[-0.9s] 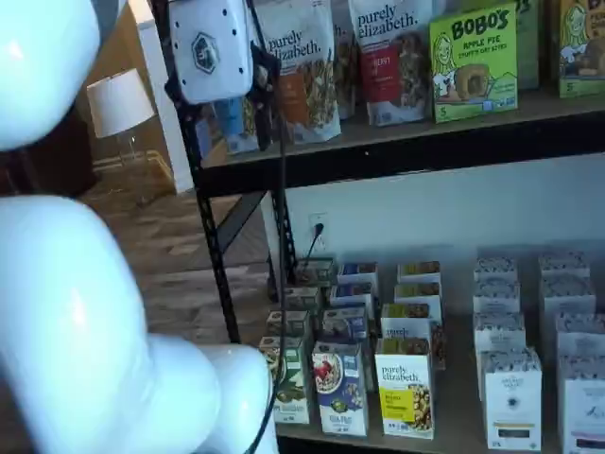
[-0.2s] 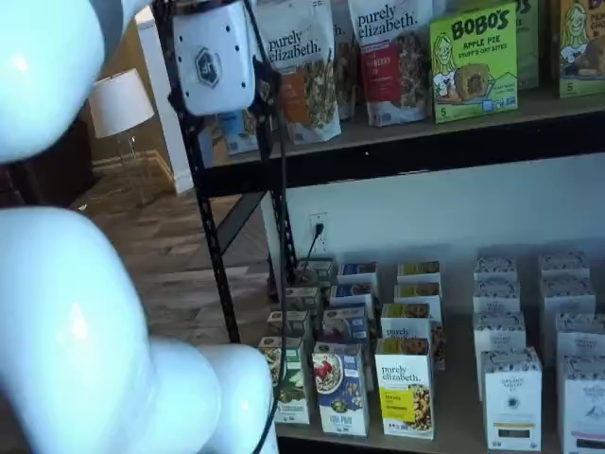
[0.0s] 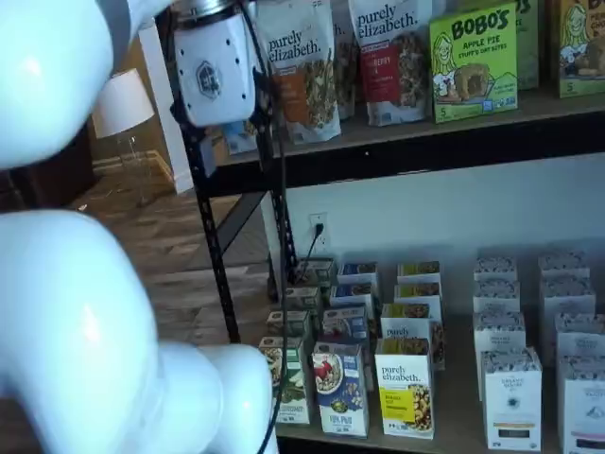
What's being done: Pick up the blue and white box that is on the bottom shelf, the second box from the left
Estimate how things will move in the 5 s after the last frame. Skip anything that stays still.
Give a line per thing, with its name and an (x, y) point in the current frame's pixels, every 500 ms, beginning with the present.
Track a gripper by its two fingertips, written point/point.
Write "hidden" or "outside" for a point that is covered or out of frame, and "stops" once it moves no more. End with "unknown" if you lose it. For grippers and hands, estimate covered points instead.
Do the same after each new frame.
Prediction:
gripper: (212, 169)/(265, 163) (219, 201)/(269, 197) (229, 235)/(276, 234) (241, 276)/(286, 275) (248, 303)/(291, 303) (253, 327)/(295, 328) (258, 337)/(299, 339) (269, 350)/(309, 349) (277, 353)/(316, 353) (279, 351)/(317, 351) (282, 350)/(319, 350)

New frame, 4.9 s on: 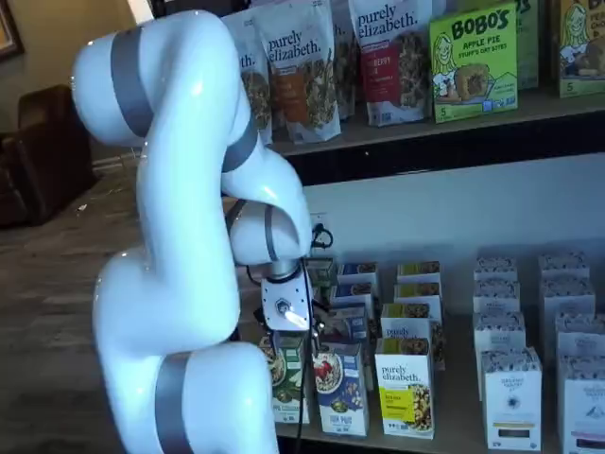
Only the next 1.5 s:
gripper: (281, 348)/(318, 349) (291, 352)/(327, 353) (301, 349)/(336, 350) (307, 347)/(341, 348)

